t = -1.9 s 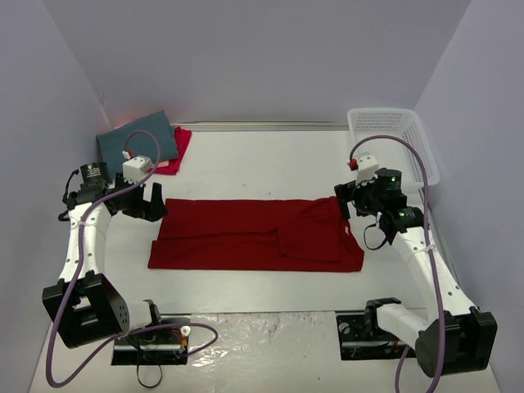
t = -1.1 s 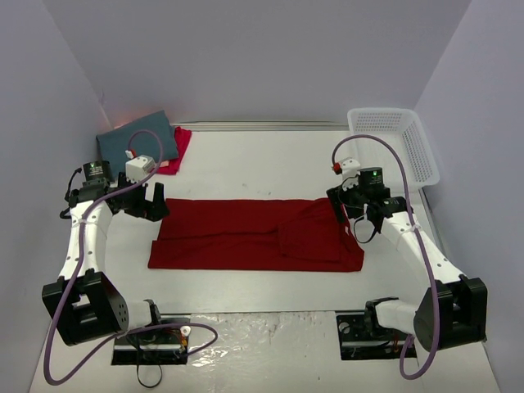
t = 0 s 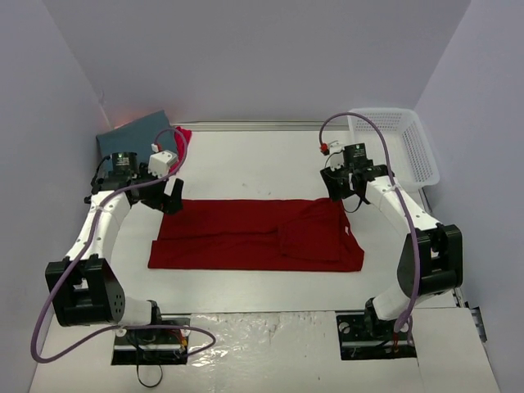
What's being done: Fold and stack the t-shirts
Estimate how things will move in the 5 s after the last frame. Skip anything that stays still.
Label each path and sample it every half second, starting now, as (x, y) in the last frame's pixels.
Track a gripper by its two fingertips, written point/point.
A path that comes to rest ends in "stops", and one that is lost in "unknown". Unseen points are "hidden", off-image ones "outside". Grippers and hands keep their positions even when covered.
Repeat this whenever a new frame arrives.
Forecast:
left gripper: (170, 214)/(182, 208) (171, 202)/(180, 200) stops
right gripper: (335, 201)/(329, 192) (335, 197)/(329, 189) (335, 197)/(329, 192) (333, 192)/(328, 188) (333, 191)/(328, 188) (336, 197)/(331, 194) (339, 202)/(334, 200) (341, 202)/(337, 200) (344, 202)/(341, 200) (346, 201)/(342, 199) (341, 200)/(336, 197)

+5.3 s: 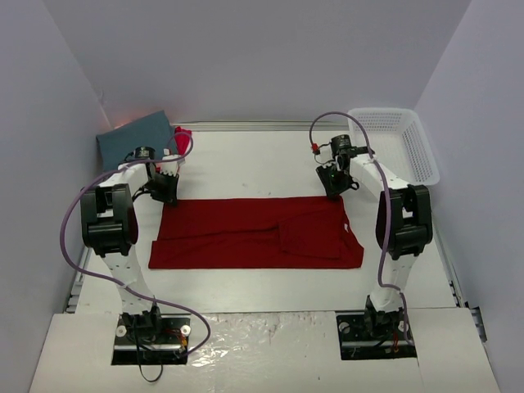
dark red t-shirt: (258, 233) (258, 233) (258, 233) (258, 233) (258, 233) (258, 233) (258, 233) (258, 233) (258, 233) (258, 233) (250, 221)
left gripper: (173, 205)/(177, 203) (173, 205)/(177, 203) (173, 205)/(177, 203) (173, 205)/(177, 203) (173, 205)/(177, 203) (172, 204)/(177, 202) (168, 204)/(175, 199) (162, 211)/(171, 203) (157, 226)/(167, 216) (156, 228)/(166, 218) (154, 228)/(162, 218)
right gripper: (335, 199)/(329, 196) (335, 200)/(329, 197) (335, 200)/(330, 198) (337, 198)/(332, 196) (340, 199)/(335, 197) (340, 194)/(335, 193) (341, 192)/(333, 194) (345, 209)/(334, 212) (341, 228)/(333, 228) (333, 237)/(327, 240) (316, 199)/(311, 201)

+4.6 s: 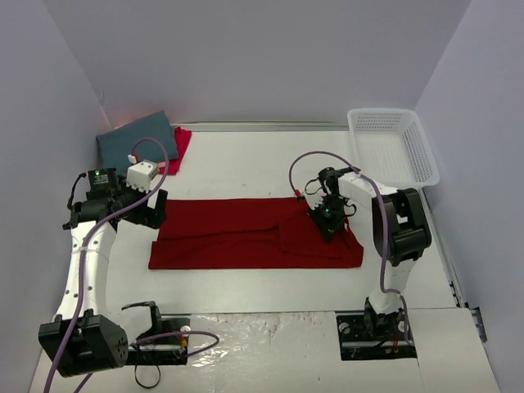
dark red t-shirt: (258, 233) (248, 217) (245, 210) (245, 209) (246, 207) (248, 206) (249, 206) (252, 208) (269, 211) (284, 210) (287, 207)
left gripper: (156, 228)/(165, 219) (153, 228)/(161, 218) (149, 228)/(158, 218) (143, 228)/(151, 216) (131, 227)/(138, 214) (118, 226)/(124, 213) (117, 227)/(123, 214) (117, 227)/(123, 214) (121, 227)/(127, 213) (124, 227)/(130, 213) (126, 227)/(133, 213)
right gripper: (331, 239)/(326, 242) (311, 186)/(306, 187) (304, 163)/(299, 164) (276, 168)/(268, 168) (250, 205)/(241, 203) (226, 249)/(218, 247) (223, 252)/(215, 249) (229, 255)/(222, 252) (267, 255)/(260, 253) (301, 253)/(294, 251) (309, 238)/(302, 235)

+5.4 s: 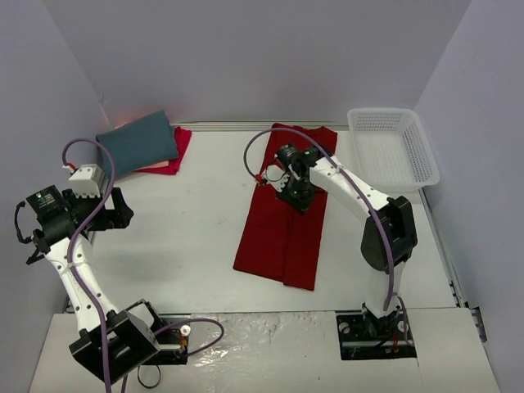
dark red t-shirt: (287, 207) (287, 207) (288, 207) (290, 204) (288, 200) (279, 197) (261, 201) (258, 203) (269, 203) (275, 202) (280, 201)
right gripper: (305, 213)/(298, 210) (310, 200)/(305, 199) (316, 194)/(311, 194) (316, 190)/(311, 189) (300, 185)/(295, 185) (278, 186)/(273, 186) (257, 195)/(252, 195) (261, 198)/(256, 197) (287, 194)/(281, 193) (295, 192)/(287, 189) (306, 197)/(295, 190)

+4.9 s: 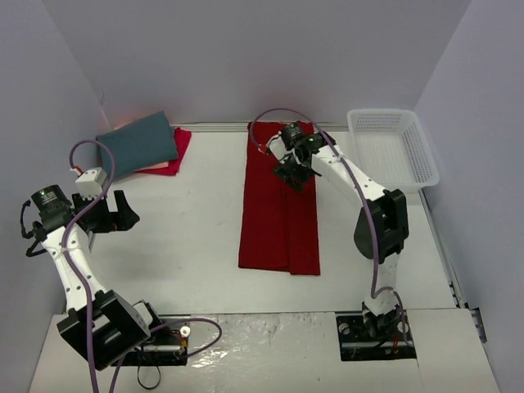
left gripper: (129, 230)/(140, 219) (136, 227)/(148, 213) (151, 220)/(162, 205) (157, 213)/(174, 204) (139, 197)/(179, 199) stops
right gripper: (301, 190)/(292, 186) (319, 205)/(306, 190) (336, 209)/(328, 184) (348, 214)/(345, 186) (356, 214)/(356, 185) (357, 217)/(357, 189) (355, 219)/(355, 191) (354, 220)/(353, 192) (349, 221)/(349, 193) (340, 220)/(337, 198) (333, 216)/(329, 198)

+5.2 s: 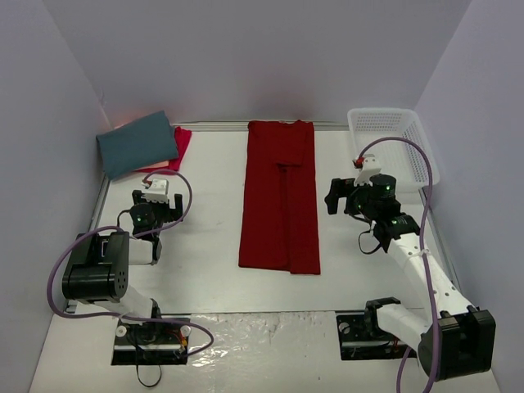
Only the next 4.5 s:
left gripper: (137, 194)/(178, 197) (137, 194)/(178, 197) (137, 194)/(178, 197) (136, 194)/(178, 197) (132, 194)/(175, 195) (157, 194)/(179, 183) (184, 206)/(202, 190) (194, 213)/(214, 196) (201, 215)/(220, 198) (208, 225)/(227, 209)
right gripper: (332, 214)/(327, 197) (330, 213)/(325, 195) (329, 207)/(327, 190) (327, 203)/(327, 188) (322, 205)/(321, 192) (321, 203)/(319, 191) (322, 205)/(320, 193) (322, 210)/(320, 197) (321, 215)/(319, 203) (319, 223)/(316, 211)

